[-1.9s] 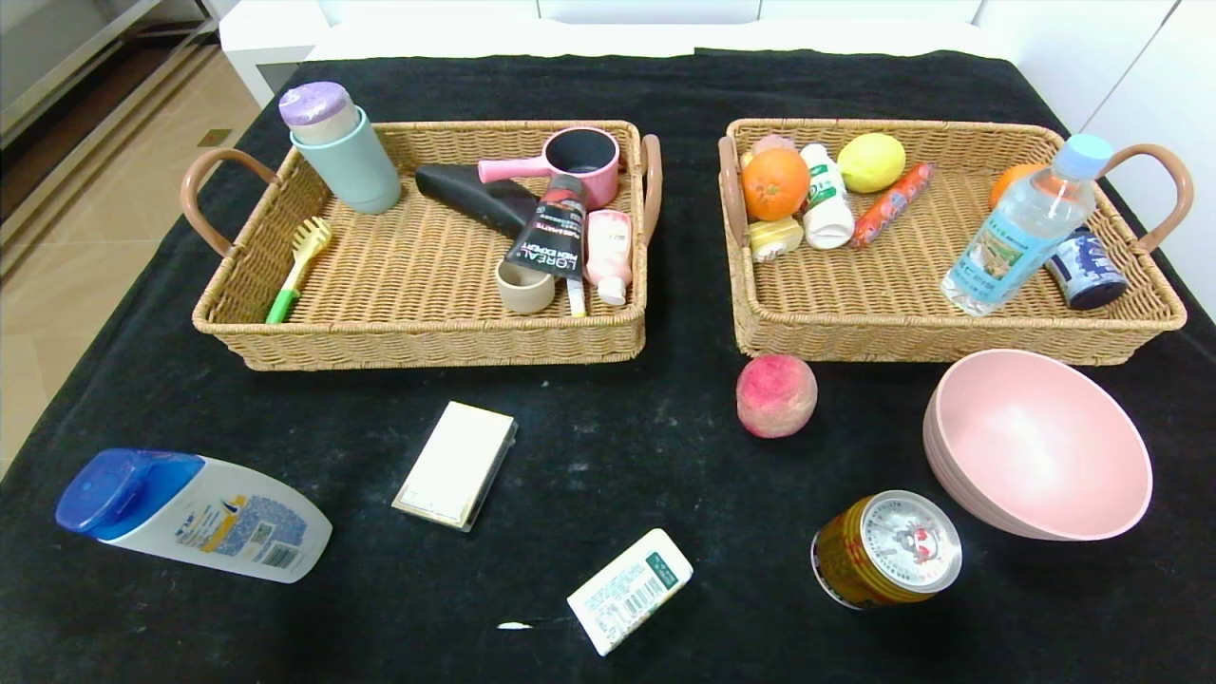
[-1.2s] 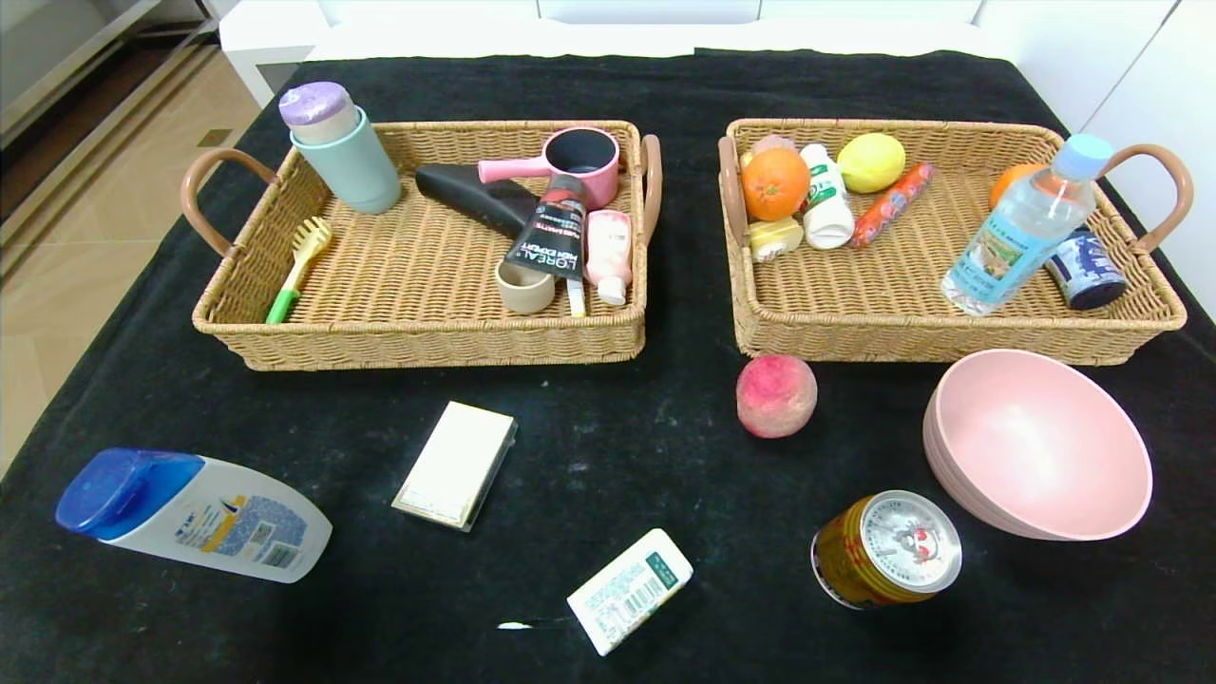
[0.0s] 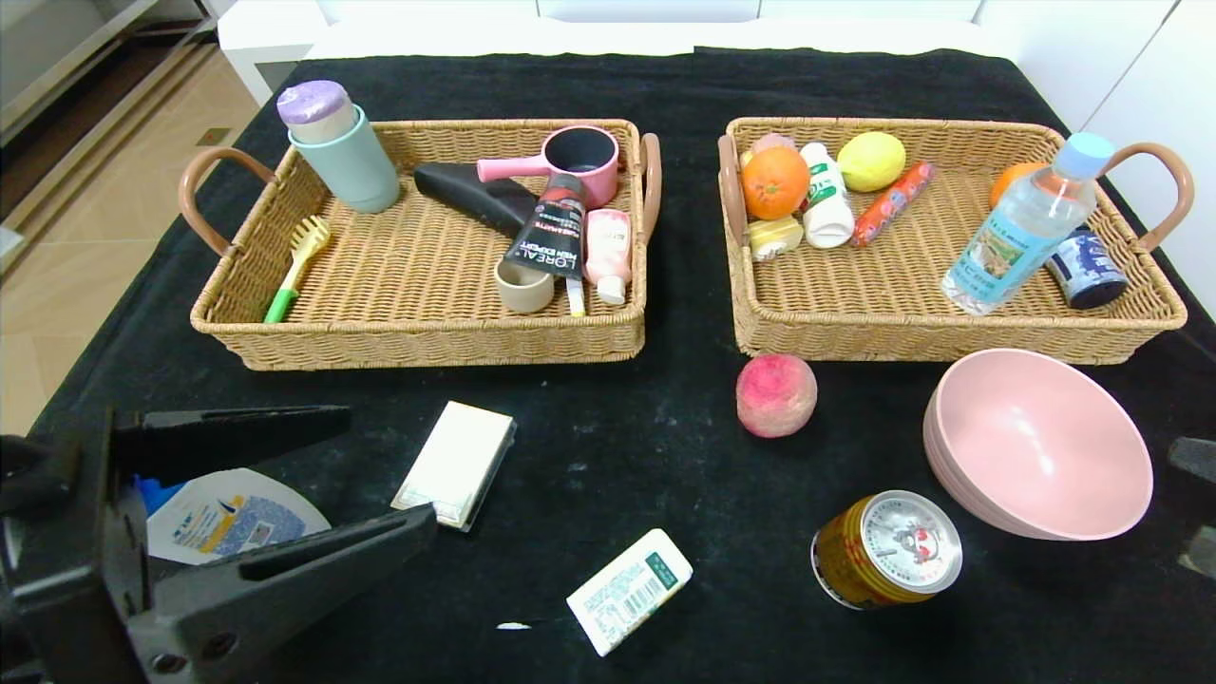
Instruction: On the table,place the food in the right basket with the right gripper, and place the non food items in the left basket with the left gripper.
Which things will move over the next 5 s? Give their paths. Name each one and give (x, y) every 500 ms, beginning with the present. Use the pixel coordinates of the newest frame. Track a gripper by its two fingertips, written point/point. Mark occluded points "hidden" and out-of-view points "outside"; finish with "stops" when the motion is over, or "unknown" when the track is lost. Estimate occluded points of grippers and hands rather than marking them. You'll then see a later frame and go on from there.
left gripper: (352, 416)/(435, 513) (443, 391)/(538, 461) (448, 391)/(543, 458) (430, 386)/(525, 457) (412, 380)/(507, 456) (409, 378)/(506, 452) (405, 375)/(504, 451) (400, 370)/(496, 448) (393, 367)/(488, 447) stops
right gripper: (1170, 450)/(1180, 557) (1061, 412)/(1028, 483) (1041, 412)/(997, 481) (985, 399)/(906, 455) (929, 386)/(815, 429) (842, 345)/(754, 379) (813, 355)/(732, 375) (809, 367)/(727, 379) (808, 376)/(728, 382) (802, 385)/(729, 380) (808, 387)/(735, 380)

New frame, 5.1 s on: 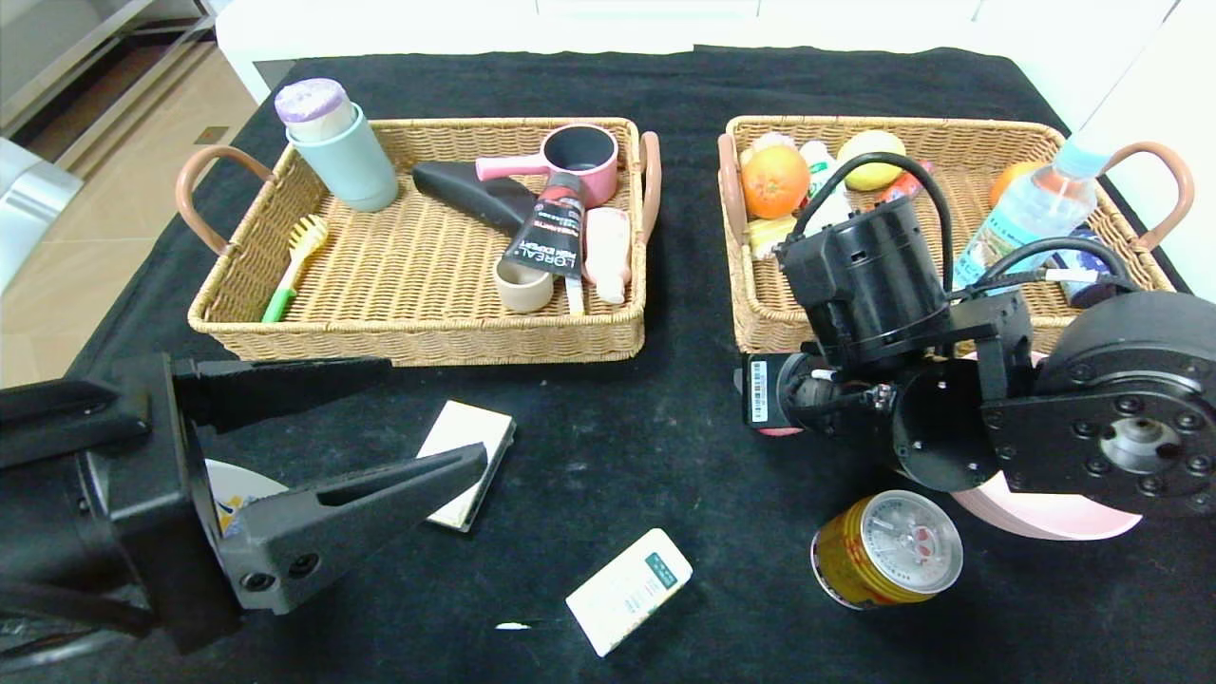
pink peach: (781, 395) (802, 343) (834, 249) (840, 230) (832, 239) (802, 250) (788, 272) stops
left gripper: (389, 367)/(484, 452) (390, 369)/(485, 456) (391, 371)/(486, 458) (391, 368)/(486, 459) (396, 373)/(491, 466) (399, 376)/(494, 469) (401, 378)/(496, 473) (406, 385)/(499, 484) (409, 388)/(501, 487) stops
right gripper: (809, 388)/(735, 380) (832, 326)/(757, 322) (864, 228)/(792, 222) (872, 214)/(801, 207) (873, 218)/(797, 217) (878, 208)/(787, 224) (908, 237)/(815, 272) (956, 309)/(860, 348) (947, 365)/(849, 410) (934, 420)/(835, 470) (921, 475)/(821, 530)

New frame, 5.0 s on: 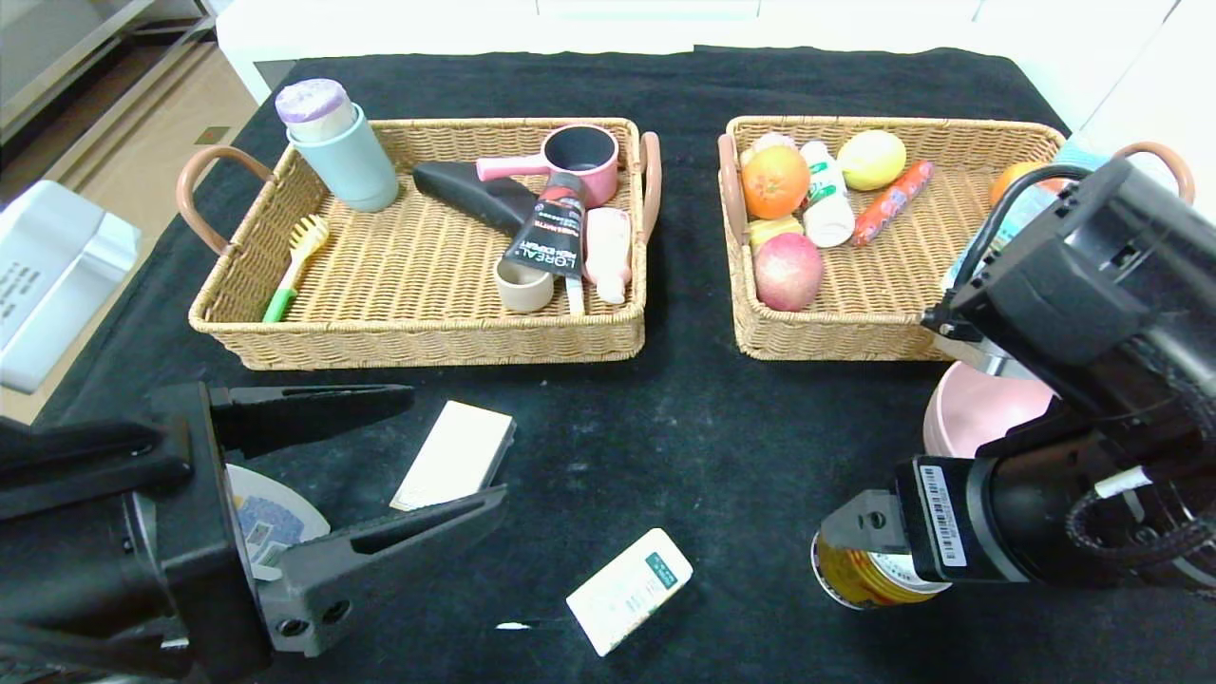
gold drink can: (885, 551) (885, 551) (885, 551) (885, 551) (882, 551) (878, 549) (881, 545) (896, 491) (902, 356) (918, 254) (928, 216)
left gripper: (414, 393)/(505, 492) (414, 393)/(505, 492) (413, 394)/(505, 494) (412, 395)/(504, 496) (412, 395)/(504, 498) (412, 397)/(504, 498) (414, 399)/(506, 499) (419, 405)/(512, 507) stops
right gripper: (921, 475)/(821, 530) (906, 492)/(804, 546) (897, 503)/(794, 556) (890, 509)/(789, 560) (874, 517)/(804, 562) (870, 519)/(811, 564) (873, 514)/(814, 558) (892, 465)/(829, 510) (898, 327)/(834, 369) (913, 230)/(850, 266) (926, 195)/(869, 226)

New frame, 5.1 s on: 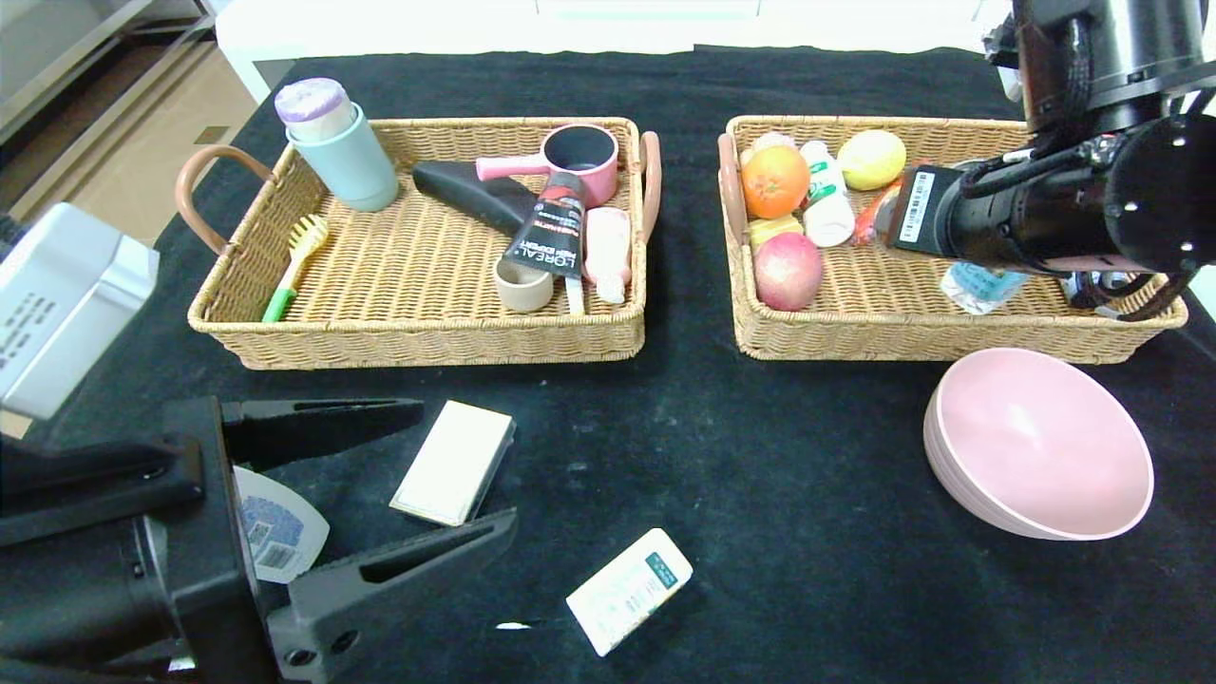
gold drink can: (929, 213) (920, 222) (909, 238) stops
pink bowl: (1037, 445) (1037, 445) (1037, 445) (1037, 445) (1037, 445) (1037, 445) (1037, 445) (1038, 446) (1039, 456) (1013, 458) (894, 418)
left gripper: (424, 408)/(517, 515) (427, 408)/(520, 515) (428, 408)/(521, 515) (426, 410)/(520, 517) (426, 411)/(519, 521) (426, 413)/(520, 526) (425, 414)/(520, 530) (424, 414)/(519, 530) (426, 415)/(521, 531) (418, 413)/(511, 531) (373, 390)/(465, 513)
right gripper: (927, 192)/(872, 222) (924, 201)/(867, 229) (934, 196)/(857, 229) (950, 219)/(862, 258) (963, 282)/(870, 322) (968, 361)/(873, 398) (971, 433)/(878, 466) (956, 456)/(893, 479) (935, 468)/(914, 479) (910, 457)/(889, 469) (787, 426)/(766, 437)

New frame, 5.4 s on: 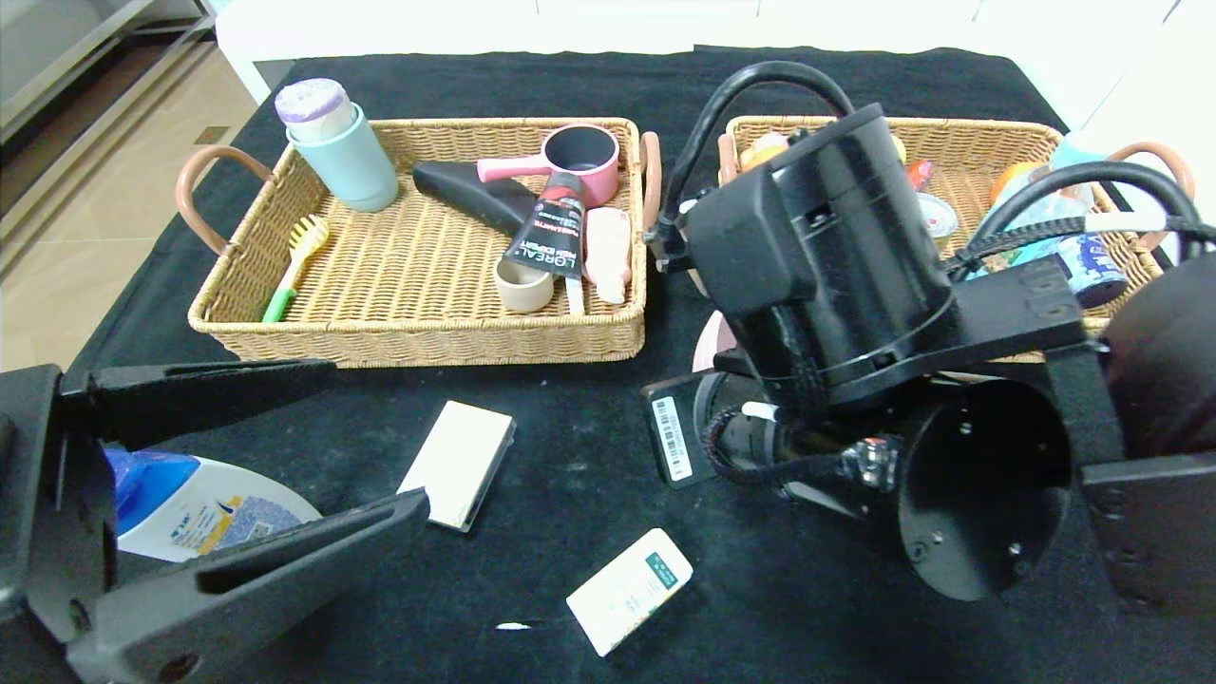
pink bowl: (798, 386) (695, 377) (690, 386) (691, 375) stops
left gripper: (336, 371)/(428, 500) (306, 355)/(391, 487) (308, 355)/(391, 488) (319, 363)/(406, 496) (337, 375)/(427, 505) (351, 383)/(443, 510) (358, 387)/(451, 512) (364, 390)/(459, 514) (371, 394)/(466, 517) (365, 388)/(460, 509) (344, 373)/(439, 487)
right gripper: (688, 401)/(667, 412) (604, 386)/(583, 398) (604, 397)/(581, 407) (650, 362)/(578, 389) (711, 355)/(600, 388) (743, 387)/(611, 424) (738, 455)/(602, 499) (733, 523)/(592, 574) (714, 564)/(576, 595) (695, 589)/(565, 588) (687, 609)/(563, 578)

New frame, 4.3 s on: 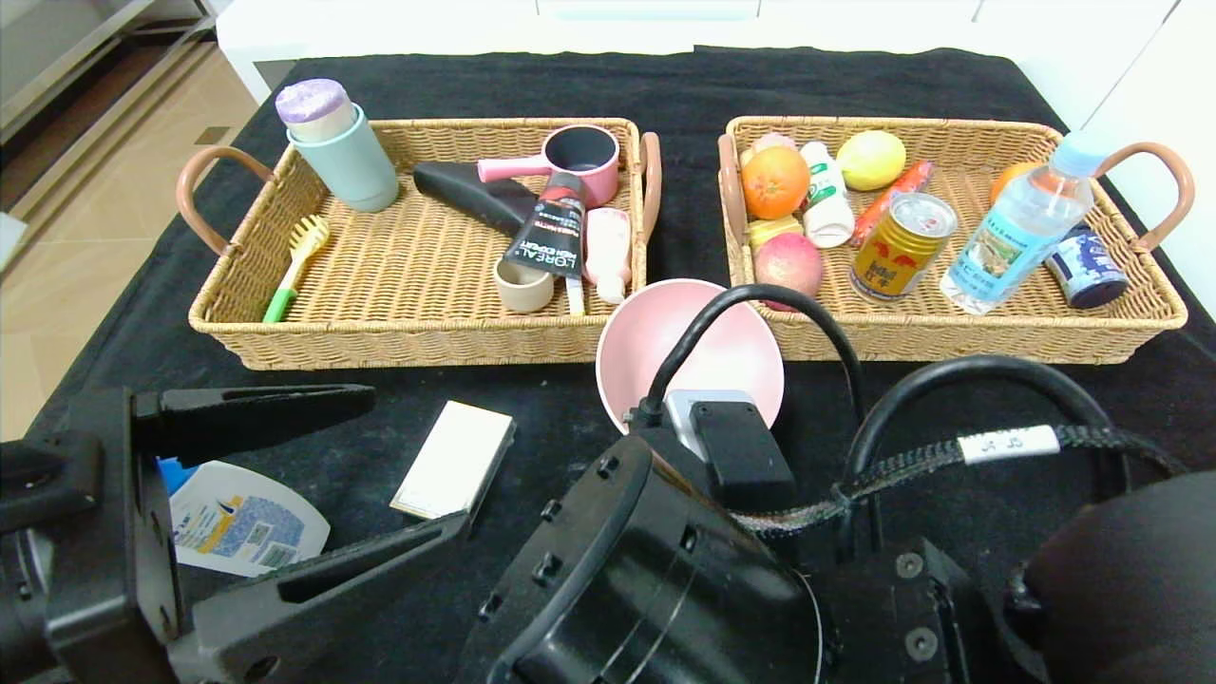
white drink carton with teal label: hidden hidden hidden hidden hidden hidden hidden hidden (753, 592) (843, 451) (884, 319)
left gripper: (374, 395)/(469, 519) (354, 380)/(449, 497) (330, 362)/(425, 472) (281, 329)/(379, 420) (271, 325)/(371, 416) (267, 325)/(368, 417) (270, 328)/(370, 420) (276, 332)/(374, 426) (289, 340)/(386, 437) (305, 351)/(403, 453) (312, 355)/(408, 458)
right gripper: (699, 579)/(566, 593) (691, 600)/(564, 583) (684, 618)/(564, 573) (684, 623)/(575, 563) (681, 624)/(578, 561) (672, 621)/(587, 563) (663, 618)/(597, 567) (700, 618)/(633, 580) (791, 578)/(714, 560) (882, 414)/(802, 405) (923, 281)/(849, 272)

